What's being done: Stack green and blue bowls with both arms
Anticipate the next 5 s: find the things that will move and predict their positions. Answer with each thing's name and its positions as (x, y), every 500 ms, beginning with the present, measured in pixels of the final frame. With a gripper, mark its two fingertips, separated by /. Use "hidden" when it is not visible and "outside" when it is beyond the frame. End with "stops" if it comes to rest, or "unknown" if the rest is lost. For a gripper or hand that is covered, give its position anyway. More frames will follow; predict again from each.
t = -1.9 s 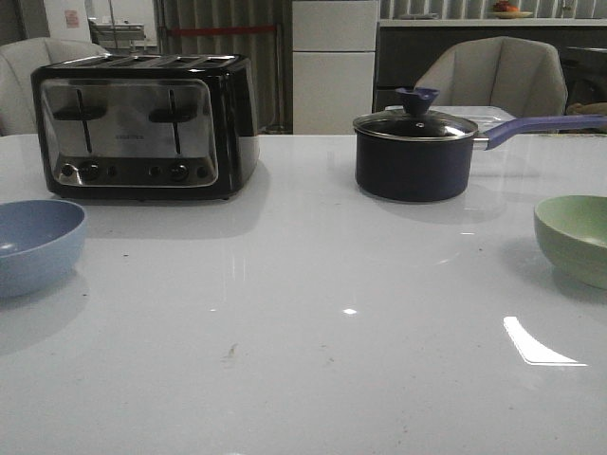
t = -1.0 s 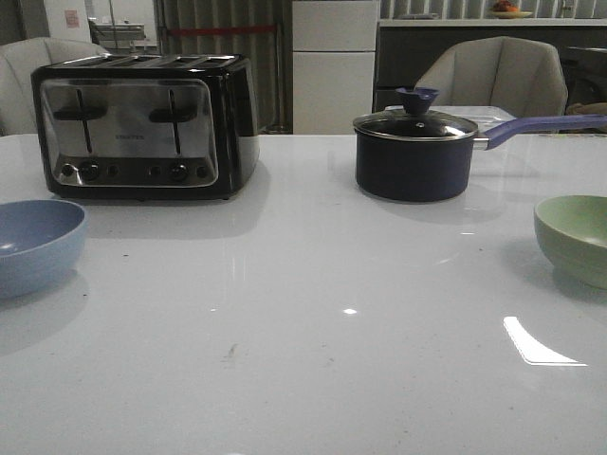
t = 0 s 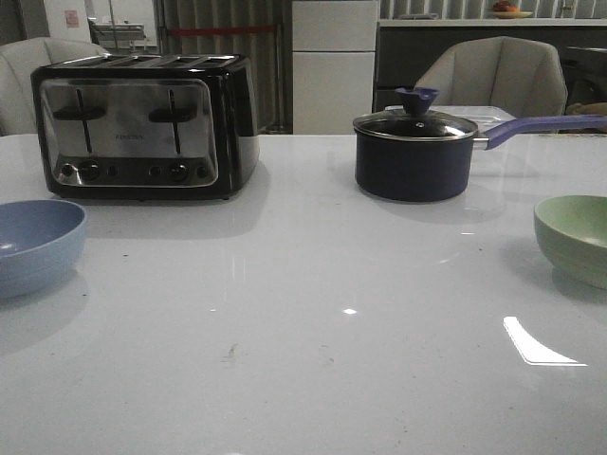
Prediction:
green bowl: (603, 243) (603, 243) (603, 243) (603, 243) (603, 243) (603, 243) (603, 238) (600, 212) (537, 215) (424, 242) (311, 268)
robot's right gripper: outside outside outside outside outside outside outside outside (581, 105)/(603, 106) (375, 160)/(393, 159) (350, 261)/(367, 259)

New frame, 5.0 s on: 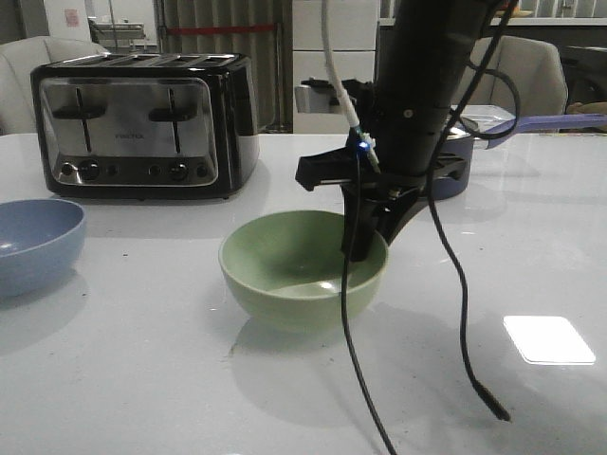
blue bowl: (13, 248) (13, 248) (13, 248) (13, 248) (13, 248) (13, 248) (13, 248) (13, 248) (13, 248) (18, 209) (112, 91)
robot's left gripper: outside outside outside outside outside outside outside outside outside outside (39, 83)/(51, 82)
robot's right gripper: (351, 265)/(368, 262) (339, 273)/(376, 267) (349, 116)/(389, 110) outside outside outside stops

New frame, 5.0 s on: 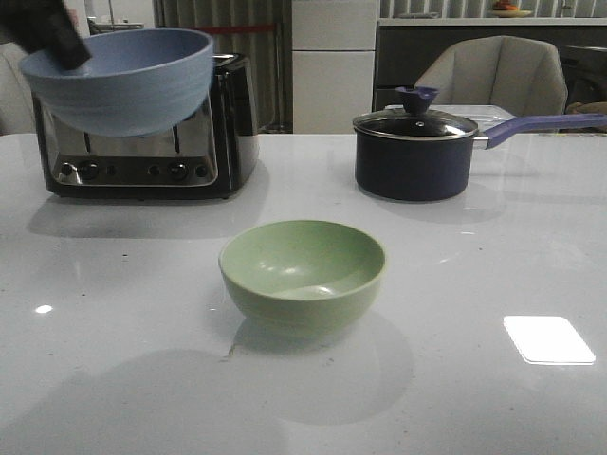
blue bowl: (119, 82) (285, 169) (298, 220) (300, 244) (301, 254) stops
robot's left gripper: (55, 79)/(67, 77) (228, 153)/(238, 154) (241, 199)/(251, 201) (244, 218)/(254, 220) (242, 224)/(277, 230) (207, 65)/(244, 69) outside outside outside outside outside

